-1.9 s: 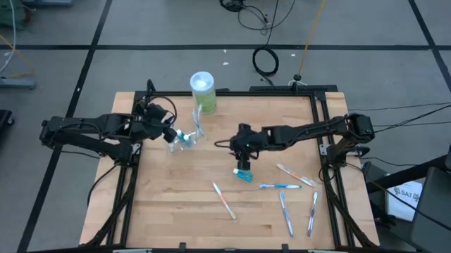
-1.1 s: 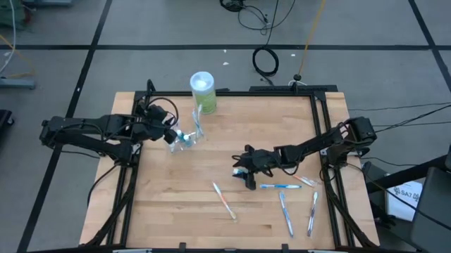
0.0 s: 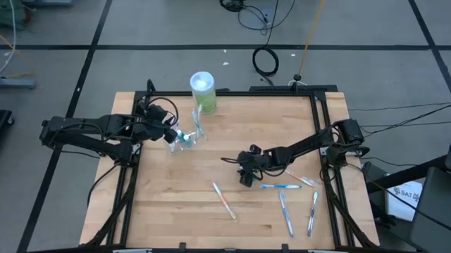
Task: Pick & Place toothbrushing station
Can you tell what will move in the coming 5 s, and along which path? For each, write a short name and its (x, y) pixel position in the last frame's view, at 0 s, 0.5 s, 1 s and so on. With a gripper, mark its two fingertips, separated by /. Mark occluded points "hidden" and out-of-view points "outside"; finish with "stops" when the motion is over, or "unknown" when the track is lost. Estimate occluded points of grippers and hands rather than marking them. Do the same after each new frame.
teal toothpaste tube with white cap: (243, 174) (247, 172) (249, 174) (250, 173) (251, 172) (239, 162) (227, 150) (224, 142) stops
robot's left gripper: (168, 111)/(174, 116) (168, 111)/(174, 116) (168, 110)/(174, 115) (170, 109)/(176, 114) (170, 109)/(176, 114) (176, 120)/(180, 126) (183, 135)/(187, 141) (196, 141)/(199, 147) (202, 139)/(203, 147) (220, 136)/(222, 148) (224, 135)/(226, 144)
robot's right gripper: (238, 171)/(241, 163) (243, 172)/(248, 165) (241, 168)/(245, 162) (242, 171)/(246, 165) (242, 169)/(244, 166) (230, 160)/(230, 157) (219, 149)/(219, 144) (217, 142)/(217, 137) stops

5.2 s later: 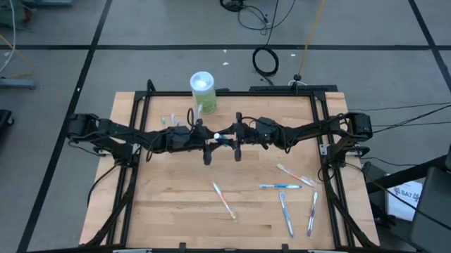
teal toothpaste tube with white cap: (222, 140) (222, 139) (222, 139) (222, 139) (217, 138) (203, 136) (186, 135) (185, 134) (185, 134) hidden hidden
robot's left gripper: (223, 136)/(225, 142) (223, 135)/(225, 140) (223, 135)/(225, 140) (223, 135)/(225, 140) (221, 135)/(223, 140) (202, 131)/(205, 136) (185, 126)/(189, 129) (185, 124)/(190, 127) (183, 123)/(188, 126) (184, 126)/(188, 129) (183, 128)/(187, 131)
robot's right gripper: (216, 138)/(216, 133) (216, 138)/(217, 132) (216, 138)/(217, 132) (216, 138)/(217, 132) (217, 139)/(218, 129) (227, 133)/(229, 124) stops

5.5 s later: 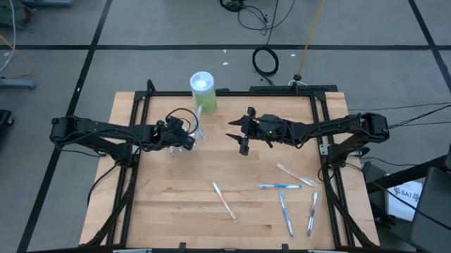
orange toothbrush in clear wrapper: (297, 175) (297, 175) (297, 175) (297, 175) (297, 175) (297, 175) (297, 175) (297, 175) (297, 175) (294, 174) (279, 168)
robot's left gripper: (182, 128)/(189, 132) (183, 129)/(188, 131) (184, 127)/(188, 130) (187, 124)/(191, 127) (200, 124)/(202, 129) stops
robot's right gripper: (227, 133)/(229, 124) (227, 133)/(229, 124) (227, 133)/(229, 124) (227, 134)/(229, 125) (230, 138)/(233, 129) (247, 153)/(250, 145) (277, 167)/(282, 160) (287, 173)/(291, 166) (285, 172)/(289, 165) (285, 169)/(286, 168) (273, 169)/(273, 168)

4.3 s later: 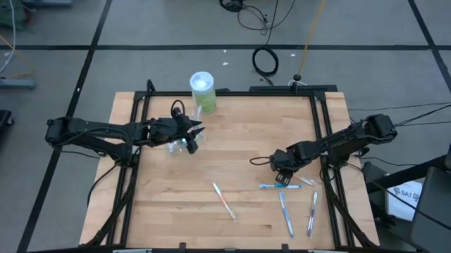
orange toothbrush in clear wrapper: (297, 175) (289, 173) (265, 162) (243, 143) (233, 138) (233, 137) (233, 136) stops
robot's left gripper: (202, 123)/(205, 128) (202, 123)/(205, 128) (200, 126)/(202, 131) (194, 131)/(196, 137) (196, 133)/(197, 139) (216, 138)/(217, 144) (225, 131)/(226, 143) (228, 130)/(228, 139) (236, 130)/(237, 140) (234, 129)/(235, 135) (234, 131)/(235, 133)
robot's right gripper: (286, 170)/(288, 166) (281, 169)/(282, 168) (258, 162)/(258, 161) (239, 141)/(239, 141) (229, 136)/(229, 136) (229, 135)/(229, 134) (229, 135)/(229, 134) (230, 133)/(230, 132) stops

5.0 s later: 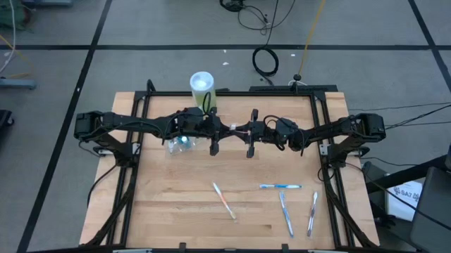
orange toothbrush in clear wrapper: (233, 133) (228, 129) (212, 120) (205, 121) (198, 122) (195, 124) (194, 127) (194, 128) (197, 130) (199, 134) (199, 135)
robot's left gripper: (234, 131)/(235, 133) (230, 127)/(230, 129) (215, 118)/(215, 119) (202, 115)/(203, 116) (202, 119)/(203, 121) (199, 121)/(200, 122) (196, 122)/(197, 123) (194, 124)/(196, 126) (194, 124)/(199, 129) (193, 124)/(197, 130) (200, 143)/(200, 150)

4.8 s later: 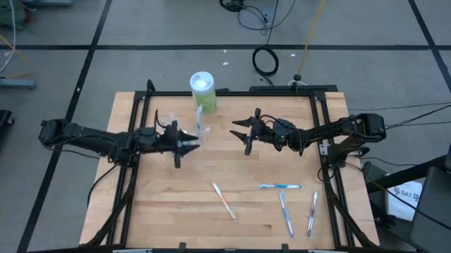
orange and white toothbrush: (225, 201) (225, 201) (225, 201) (225, 201) (224, 201) (222, 202) (220, 202) (217, 202) (212, 200) (201, 186) (188, 155)
robot's left gripper: (199, 138)/(200, 145) (204, 152)/(203, 160) (224, 176)/(222, 185) (229, 197)/(225, 208) (231, 204)/(226, 214) (227, 204)/(224, 211) (225, 207)/(225, 208) (224, 209)/(224, 209) (217, 204)/(217, 204) (206, 190)/(206, 190) (189, 149)/(189, 149)
robot's right gripper: (230, 130)/(232, 123) (230, 130)/(232, 123) (229, 148)/(229, 140) (232, 163)/(232, 156) (234, 172)/(234, 164) stops

